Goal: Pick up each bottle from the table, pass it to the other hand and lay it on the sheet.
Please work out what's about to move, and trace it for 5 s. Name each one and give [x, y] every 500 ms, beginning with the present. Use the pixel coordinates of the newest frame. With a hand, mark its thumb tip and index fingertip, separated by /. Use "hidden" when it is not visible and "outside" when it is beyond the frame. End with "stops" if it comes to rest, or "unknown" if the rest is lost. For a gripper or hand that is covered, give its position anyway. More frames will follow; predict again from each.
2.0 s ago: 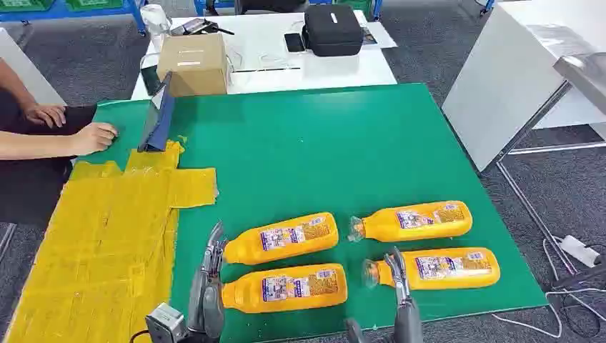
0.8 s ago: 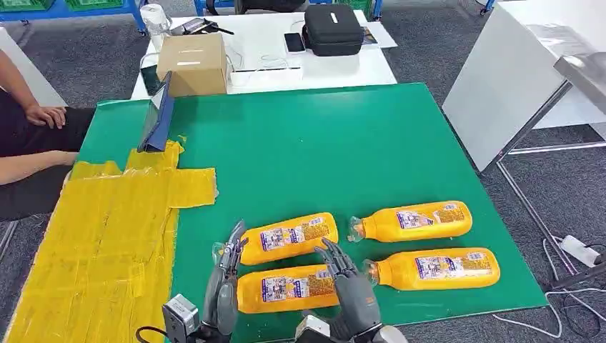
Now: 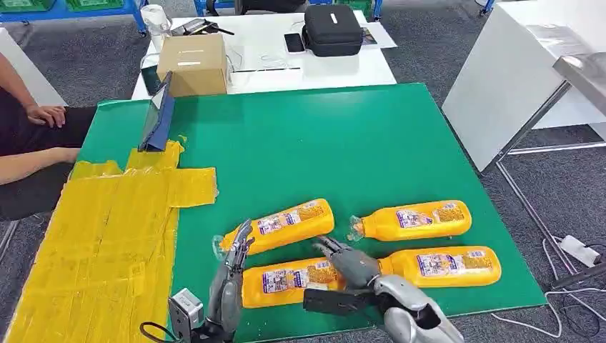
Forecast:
orange detergent bottle: [289, 283] [291, 286] [283, 282] [258, 287] [254, 287] [254, 287] [253, 287] [253, 288] [252, 288] [235, 284] [218, 288]
left robot hand: [232, 281]/[249, 220] [230, 279]/[250, 218] [225, 278]/[244, 217] [175, 265]/[189, 208] [158, 261]/[173, 204] [160, 260]/[175, 204] [159, 262]/[174, 206] [157, 264]/[172, 208] [156, 266]/[171, 209] [101, 284]/[112, 244] [68, 282]/[58, 265]
right robot hand: [309, 294]/[314, 244] [363, 276]/[340, 224] [329, 260]/[325, 208] [319, 276]/[301, 214] [283, 290]/[264, 232] [257, 303]/[237, 250] [252, 306]/[232, 257] [256, 307]/[240, 261] [260, 308]/[247, 265] [252, 308]/[241, 262] [248, 319]/[232, 267]

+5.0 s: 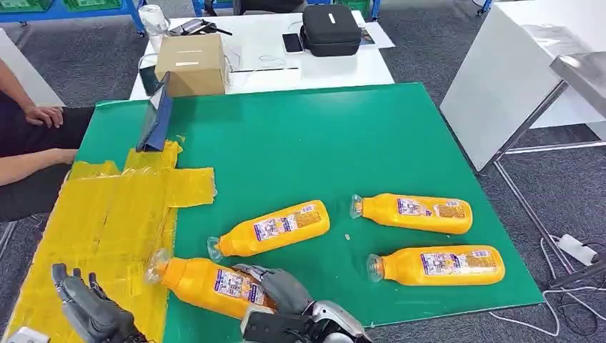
orange detergent bottle: [218, 288] [204, 280] [241, 248] [224, 262] [205, 273] [187, 279] [196, 274] [159, 235] [137, 223] [143, 212] [141, 208]
left robot hand: [68, 282]/[58, 265] [142, 289]/[126, 236] [181, 298]/[147, 237] [187, 299]/[154, 234] [194, 297]/[164, 235] [204, 290]/[177, 243] [221, 284]/[194, 235] [176, 262]/[155, 201] [163, 244]/[170, 194] [161, 223]/[170, 183] [159, 211]/[173, 172]
right robot hand: [248, 319]/[232, 267] [233, 320]/[230, 253] [257, 293]/[266, 226] [247, 303]/[247, 239] [234, 311]/[225, 249] [218, 316]/[202, 252] [223, 309]/[201, 243] [259, 277]/[254, 204] [305, 223]/[304, 155] [297, 218]/[289, 156] [298, 225]/[284, 169]
person's right hand: [77, 150]/[80, 155] [77, 150]/[80, 155] [77, 150]/[80, 155] [77, 150]/[80, 155] [77, 150]/[80, 155] [77, 150]/[80, 155] [77, 150]/[80, 155] [77, 150]/[80, 155] [77, 150]/[80, 155] [79, 150]/[83, 155] [83, 159]/[87, 168]

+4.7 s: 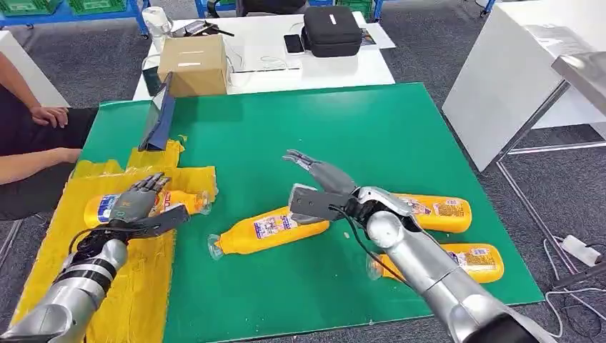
orange detergent bottle: [145, 208] [139, 209] [132, 211] [126, 212] [68, 219] [3, 194] [16, 93] [128, 62] [192, 62] [198, 65] [198, 65]
orange detergent bottle: [272, 229] [274, 234] [276, 239] [277, 243] [268, 218] [232, 175] [233, 171] [215, 186] [179, 214] [167, 233] [174, 230]
left robot hand: [161, 214]/[169, 179] [158, 208]/[176, 167] [155, 203]/[183, 155] [151, 197]/[189, 143] [145, 189]/[173, 137] [131, 202]/[135, 147] [168, 220]/[155, 146] [200, 241]/[169, 165] [205, 254]/[181, 167] [204, 263]/[192, 188] [206, 251]/[190, 200]
right robot hand: [294, 216]/[283, 156] [301, 232]/[285, 177] [308, 247]/[287, 197] [315, 262]/[289, 218] [300, 243]/[292, 200] [248, 226]/[267, 174] [243, 226]/[271, 170] [228, 241]/[253, 185] [206, 263]/[219, 205] [204, 279]/[210, 219] [258, 290]/[265, 224]
person's right hand: [80, 150]/[83, 155] [86, 165]/[89, 177] [92, 179]/[94, 198] [98, 194]/[99, 220] [42, 201]/[32, 227] [11, 170]/[16, 224] [18, 95]/[41, 99] [131, 64]/[146, 64] [196, 60]/[207, 65] [114, 96]/[125, 107] [61, 135]/[72, 146]

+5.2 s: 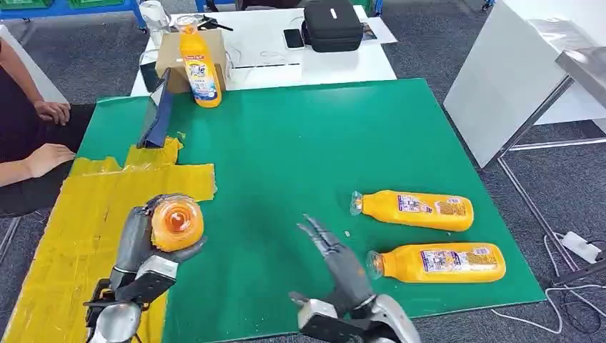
orange detergent bottle: [198, 65] [198, 65] [198, 65] [198, 65] [198, 65] [198, 65] [198, 65] [195, 72] [192, 78] [193, 77] [195, 71]
orange detergent bottle: [176, 226] [168, 254] [173, 248] [185, 244] [192, 242] [192, 242] [162, 244] [94, 253] [32, 264] [2, 243] [13, 178]
orange detergent bottle: [438, 262] [438, 262] [438, 262] [438, 262] [438, 262] [438, 262] [425, 247] [413, 240] [410, 247] [381, 240] [325, 213]
orange detergent bottle: [414, 209] [414, 209] [414, 209] [414, 209] [414, 209] [414, 209] [403, 203] [376, 196] [349, 189] [340, 184] [348, 184]
left robot hand: [205, 240]/[186, 197] [178, 270]/[182, 229] [194, 267]/[197, 216] [162, 239]/[176, 185] [138, 222]/[164, 163] [129, 219]/[166, 158] [135, 205]/[172, 145] [147, 192]/[178, 134] [147, 181]/[181, 122] [139, 187]/[181, 125] [154, 212]/[188, 141]
right robot hand: [291, 296]/[298, 225] [421, 316]/[436, 239] [473, 324]/[475, 245] [511, 311]/[507, 242] [524, 296]/[518, 236] [501, 277]/[498, 223] [462, 260]/[457, 208] [424, 260]/[417, 215] [407, 268]/[402, 228] [376, 266]/[381, 225] [321, 246]/[341, 202]
person's right hand: [64, 146]/[76, 154] [63, 146]/[75, 153] [68, 148]/[80, 154] [67, 143]/[81, 151] [88, 159]/[101, 170] [143, 205]/[150, 224] [120, 226]/[120, 253] [59, 233]/[52, 261] outside outside outside
person's left hand: [49, 119]/[59, 124] [45, 121]/[55, 125] [51, 124]/[61, 128] [51, 122]/[59, 126] [50, 122]/[59, 125] [50, 123]/[59, 127] [48, 124]/[58, 128] [43, 129]/[53, 133] [38, 134]/[47, 138] [37, 132]/[46, 136] [40, 126]/[49, 130]

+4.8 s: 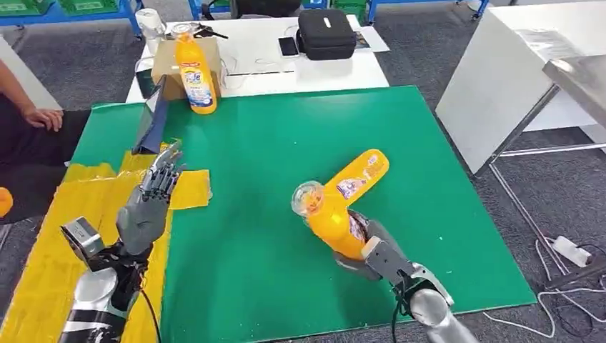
orange detergent bottle: [1, 202] [30, 142] [88, 100] [191, 83] stops
orange detergent bottle: [338, 226] [304, 194] [269, 192] [231, 237] [230, 240] [229, 243] [209, 253] [175, 265] [154, 276] [150, 262] [194, 215]
orange detergent bottle: [348, 185] [348, 183] [347, 182] [347, 182] [347, 182] [347, 182] [359, 194] [379, 214] stops
left robot hand: [133, 207]/[178, 143] [185, 220]/[204, 139] [224, 227]/[222, 136] [243, 225]/[228, 135] [245, 226]/[233, 159] [246, 226]/[239, 184] [198, 241]/[217, 194] [114, 264]/[176, 207] [76, 288]/[121, 246] [117, 280]/[128, 243] [116, 254]/[142, 197]
right robot hand: [335, 258]/[352, 212] [298, 228]/[324, 186] [258, 226]/[289, 185] [212, 264]/[241, 220] [212, 268]/[241, 223] [211, 271]/[241, 226] [203, 282]/[220, 234] [188, 298]/[183, 244] [172, 307]/[163, 254] [177, 289]/[163, 238] [207, 251]/[213, 193]
person's right hand: outside outside [57, 85]/[80, 96] [189, 79]/[204, 81] [229, 112]/[249, 119] [268, 145]/[295, 156] [305, 147]/[326, 159] [284, 121]/[300, 139] outside [36, 127]/[43, 135] [55, 145]/[63, 152]

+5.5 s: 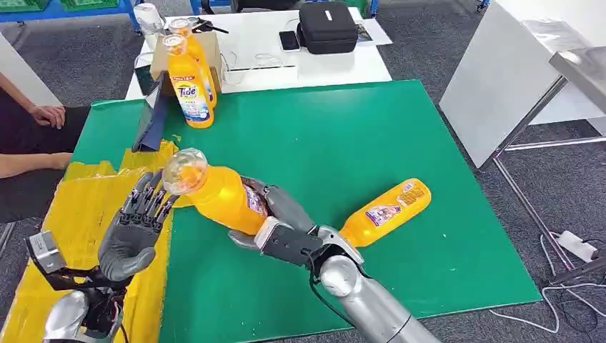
orange detergent bottle: [223, 197] [208, 214] [193, 230] [190, 235] [190, 235] [172, 225] [159, 218] [169, 223] [167, 208] stops
left robot hand: [152, 252]/[148, 174] [161, 247]/[153, 163] [172, 242]/[163, 154] [184, 239]/[177, 172] [189, 234]/[180, 194] [189, 221]/[178, 194] [191, 217]/[184, 197] [201, 252]/[223, 216] [202, 242]/[223, 207] [206, 237]/[237, 193] [187, 194]/[225, 146]
right robot hand: [229, 234]/[241, 178] [219, 250]/[224, 195] [208, 265]/[209, 211] [205, 272]/[209, 218] [220, 267]/[228, 213] [286, 230]/[300, 171] [344, 199]/[361, 136] [370, 192]/[382, 129] [420, 197]/[402, 136] [453, 200]/[419, 138] [443, 216]/[412, 161]
person's right hand: [70, 153]/[74, 159] [71, 154]/[74, 160] [71, 154]/[75, 160] [71, 154]/[75, 160] [71, 154]/[75, 160] [72, 154]/[75, 160] [72, 154]/[76, 160] [73, 153]/[77, 159] [76, 153]/[80, 158] [77, 146]/[80, 153] [66, 107]/[74, 111]

